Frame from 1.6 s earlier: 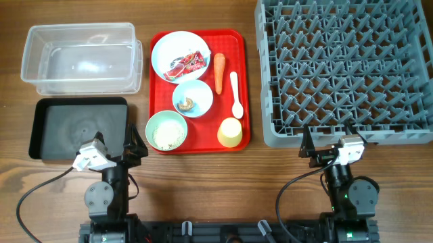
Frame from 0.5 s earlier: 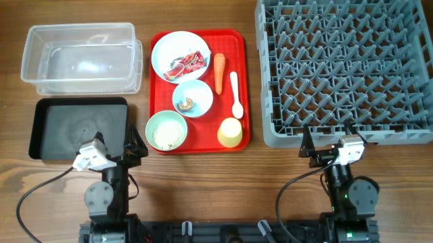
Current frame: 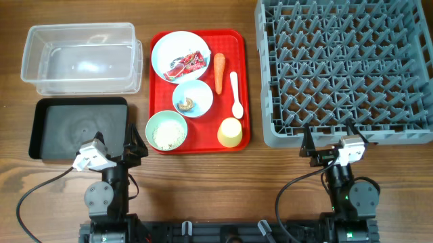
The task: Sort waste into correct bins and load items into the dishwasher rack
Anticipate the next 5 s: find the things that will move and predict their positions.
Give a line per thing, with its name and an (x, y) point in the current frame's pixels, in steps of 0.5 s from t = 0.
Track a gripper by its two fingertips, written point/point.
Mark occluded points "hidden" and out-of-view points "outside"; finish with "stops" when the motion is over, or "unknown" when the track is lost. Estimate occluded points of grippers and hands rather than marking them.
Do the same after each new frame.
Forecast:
red wrapper: (185, 65) (185, 65) (185, 65) (185, 65) (185, 65) (185, 65) (185, 65) (188, 63) (188, 60) (146, 57) (104, 56)
crumpled white napkin: (178, 51) (178, 51) (178, 51) (178, 51) (178, 51) (178, 51) hidden (184, 48) (187, 41) hidden hidden
robot's left gripper: (100, 132)/(131, 123) (101, 132)/(131, 123) (102, 129)/(133, 121) (94, 112)/(130, 106) (98, 56)/(134, 47) (160, 36)/(190, 39) (173, 47)/(202, 52) (171, 55)/(199, 58) (187, 57)/(187, 57) (163, 29)/(163, 29) (68, 51)/(78, 41)
robot's right gripper: (307, 123)/(345, 118) (307, 121)/(347, 114) (307, 121)/(349, 111) (310, 104)/(354, 91) (298, 85)/(338, 67) (287, 91)/(322, 73) (283, 90)/(316, 75) (282, 89)/(313, 76) (283, 87)/(312, 74) stops

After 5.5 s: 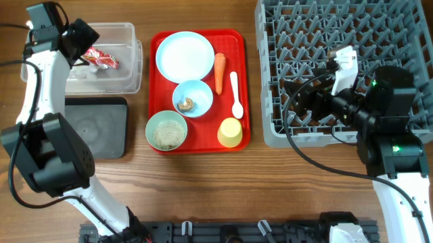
crumpled white napkin: (91, 65) (95, 63) (101, 61) (105, 59) stops
blue bowl: (193, 99) (193, 99) (193, 99) (193, 99) (193, 99) (193, 99) (193, 99) (193, 99) (192, 94) (189, 83) (149, 94)
robot's left gripper: (71, 54)/(92, 32) (71, 50)/(101, 37) (78, 42)/(108, 32) (82, 40)/(94, 32) (155, 65)/(179, 62) (194, 81)/(218, 81) (204, 96)/(224, 98) (206, 102)/(220, 106) (210, 104)/(211, 104) (211, 93)/(211, 93) (175, 84)/(175, 84)
robot's right gripper: (284, 84)/(312, 73) (283, 84)/(313, 73) (283, 85)/(313, 74) (283, 86)/(312, 76) (282, 86)/(313, 75) (293, 87)/(326, 83) (307, 86)/(342, 91) stops

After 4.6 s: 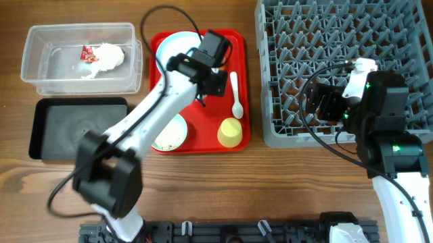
blue bowl: (189, 80) (135, 99) (110, 112) (92, 116) (74, 110) (106, 87) (168, 78) (187, 91) (190, 97) stops
brown food scrap: hidden (114, 115) hidden hidden (75, 144) (62, 151) stops
robot's left gripper: (212, 82)/(212, 82) (154, 90)/(154, 90) (115, 100)/(115, 100) (82, 106)/(82, 106) (60, 106)/(60, 106) (105, 78)/(105, 78) (201, 83)/(201, 83) (205, 96)/(205, 96) (187, 93)/(209, 99) (182, 124)/(201, 125) (181, 138)/(194, 137)

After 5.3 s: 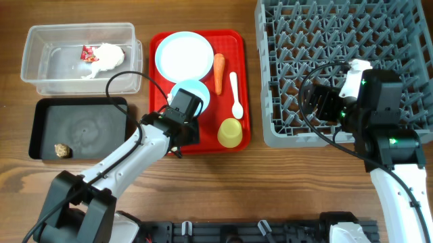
green bowl: (166, 130) (163, 129) (159, 126) (123, 113) (86, 106) (84, 102) (88, 103) (72, 105) (69, 98) (67, 96) (97, 87)
white rice: (168, 135) (164, 133) (160, 131) (124, 119) (82, 116) (83, 119) (90, 132) (87, 133) stops
robot's left gripper: (187, 134)/(187, 134) (184, 135)/(184, 135) (177, 121)/(177, 121) (134, 101)/(134, 101) (87, 93)/(87, 93) (85, 93)/(85, 93) (82, 93)/(82, 93) (60, 96)/(60, 96) (55, 91)/(55, 91) (54, 90)/(53, 90) (76, 82)/(76, 82)

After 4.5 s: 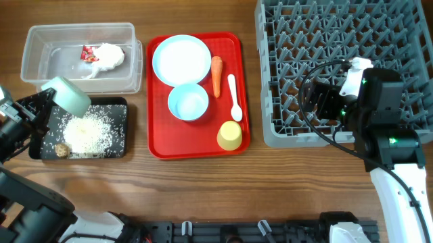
green bowl: (67, 96) (99, 87) (144, 96) (170, 126) (170, 139) stops
orange carrot: (216, 76) (216, 76) (216, 76) (216, 76) (216, 76) (216, 76) (216, 76) (217, 76) (217, 76) (218, 75) (209, 63)
robot's left gripper: (53, 90)/(53, 90) (77, 82)/(77, 82) (161, 92)/(161, 92) (189, 123)/(189, 123) (191, 138)/(191, 138) (182, 134)/(198, 137) (194, 78)/(223, 84) (216, 72)/(231, 72) (213, 78)/(229, 77) (220, 76)/(221, 76) (215, 67)/(217, 67)
robot's right gripper: (304, 88)/(339, 94) (304, 88)/(339, 94) (304, 88)/(339, 95) (304, 90)/(339, 96) (304, 90)/(339, 96) (300, 88)/(334, 94) (291, 79)/(323, 81) (292, 82)/(325, 85) stops

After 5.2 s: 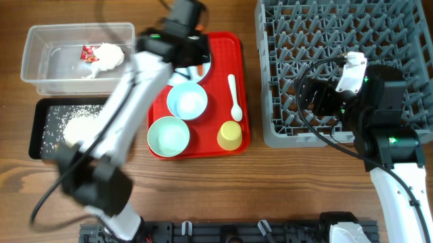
orange carrot: (200, 51) (83, 86) (72, 124) (76, 126) (81, 128) (85, 130) stops
yellow cup: (229, 136) (229, 136) (229, 136) (229, 136) (229, 136) (229, 136) (229, 136) (229, 136) (228, 134) (221, 127) (221, 127)
robot's left gripper: (196, 51)/(198, 51) (84, 88)/(87, 86) (73, 127)/(75, 124) (82, 133)/(85, 128) (79, 136)/(88, 120) (99, 88)/(120, 75) (199, 97)/(226, 107) (216, 115)/(241, 132) (218, 120)/(242, 138) (190, 91)/(220, 99) (103, 76)/(136, 62)
robot's right gripper: (295, 83)/(328, 86) (295, 83)/(328, 86) (295, 85)/(328, 88) (294, 86)/(328, 90) (294, 87)/(327, 91) (294, 87)/(327, 90) (294, 87)/(327, 90) (294, 87)/(327, 91) (294, 88)/(327, 91) (280, 88)/(312, 90) (214, 117)/(246, 103)

